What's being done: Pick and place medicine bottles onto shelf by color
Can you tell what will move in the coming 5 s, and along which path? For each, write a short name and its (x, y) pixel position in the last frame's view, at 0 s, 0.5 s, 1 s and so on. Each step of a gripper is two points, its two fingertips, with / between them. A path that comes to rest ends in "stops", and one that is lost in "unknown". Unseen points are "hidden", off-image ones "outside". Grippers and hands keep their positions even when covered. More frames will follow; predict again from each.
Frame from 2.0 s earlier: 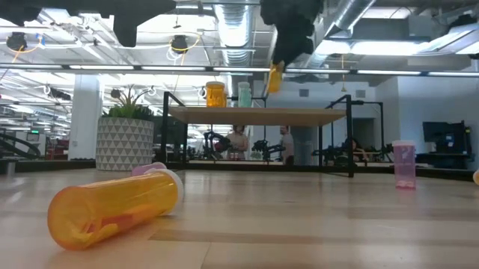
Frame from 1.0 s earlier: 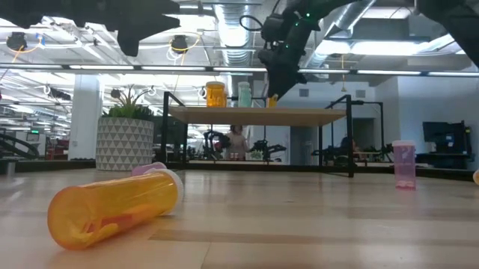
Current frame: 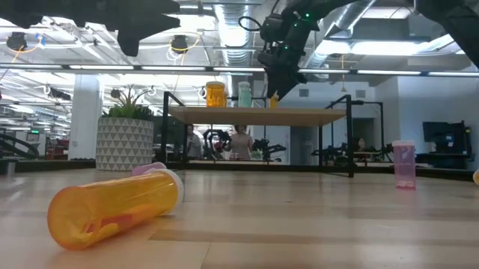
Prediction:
orange pill bottle with white cap: (116, 207) (116, 207) (116, 207) (116, 207) (116, 207) (116, 207) (116, 207) (117, 207) (113, 201) (124, 194) hidden
robot's left gripper: (180, 22)/(180, 10) (180, 24)/(179, 12) outside (86, 9)/outside (147, 106)/(119, 71) (177, 137)/(132, 121) (163, 146)/(142, 144) (161, 146)/(161, 129) (142, 218)/(136, 232) (139, 220)/(131, 228) (209, 30)/(208, 22)
robot's right gripper: (268, 99)/(276, 103) (282, 72)/(291, 78) (314, 16)/(321, 27) (347, 1)/(348, 21) outside/(355, 18) (352, 7)/(353, 26) outside/(347, 20) outside/(346, 19) outside/(346, 19) outside/(346, 19) outside

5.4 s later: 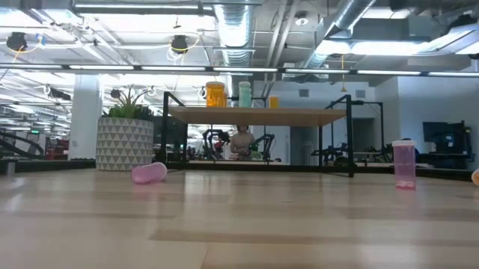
robot's right gripper: outside outside outside outside outside outside outside outside outside outside (260, 37)/(265, 45)

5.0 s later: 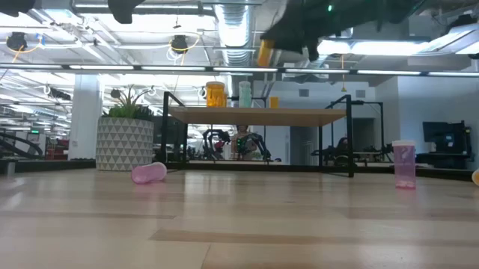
orange pill bottle with white cap: (266, 51) (277, 78) (274, 97) (276, 99) stops
robot's right gripper: (260, 37)/(265, 45) (272, 70)/(278, 75) (266, 91)/(273, 95) (269, 94)/(276, 98) (269, 95)/(276, 99) (268, 95)/(278, 100) (268, 83)/(278, 89) (285, 38)/(293, 49) (345, 28)/(346, 51) (463, 86)/(476, 104) outside

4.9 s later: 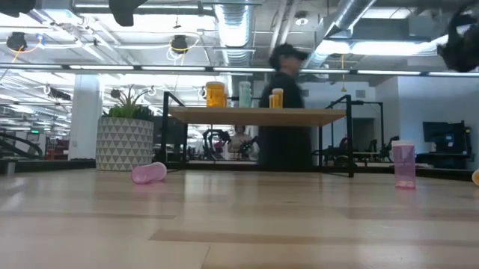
tall orange pill bottle: (478, 177) (478, 177) (478, 177) (478, 177) (467, 158) (428, 118) (374, 66) (335, 29) (321, 19) (310, 11) (306, 4)
robot's left gripper: outside outside outside outside outside outside outside (280, 3)/outside outside outside (296, 5)/outside
robot's right gripper: outside outside outside outside outside (430, 117)/(438, 125) (362, 59)/(363, 71) (332, 29)/(331, 43) (315, 28)/(314, 41) (303, 4)/(302, 16) (298, 2)/(297, 14)

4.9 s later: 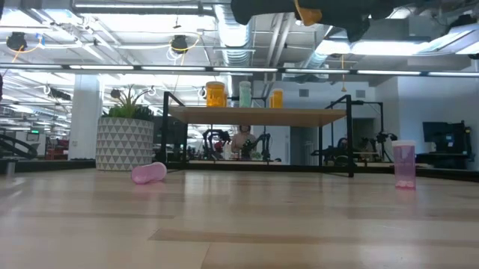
tall orange pill bottle: (306, 4) (306, 3) (306, 4) (305, 4) (294, 10) (277, 43) (288, 68) (282, 86) (281, 95) stops
robot's left gripper: (296, 6)/outside outside outside outside outside (276, 31)/(278, 26) (288, 60)/(291, 57) (281, 81)/(285, 80) (280, 91)/(284, 90) (280, 92)/(285, 91) (273, 95)/(280, 93)
robot's right gripper: (298, 2)/(297, 13) (298, 2)/(297, 14) (298, 2)/(297, 13) (297, 2)/(296, 18) (323, 46)/(322, 66) (343, 60)/(344, 75) (348, 25)/(349, 41) stops

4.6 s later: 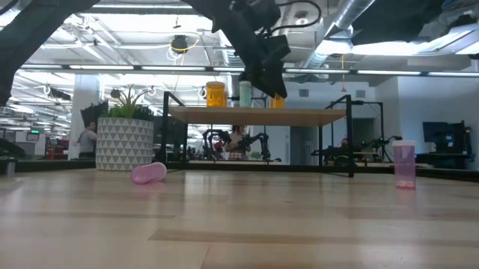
robot's left gripper: (279, 96)/(284, 94) (274, 92)/(281, 90) (262, 60)/(269, 58) outside outside outside outside outside outside outside outside
robot's right gripper: (352, 25)/(352, 42) (352, 25)/(352, 42) (351, 25)/(352, 43) (349, 34)/(351, 52) (346, 44)/(349, 60) (342, 44)/(346, 60) stops

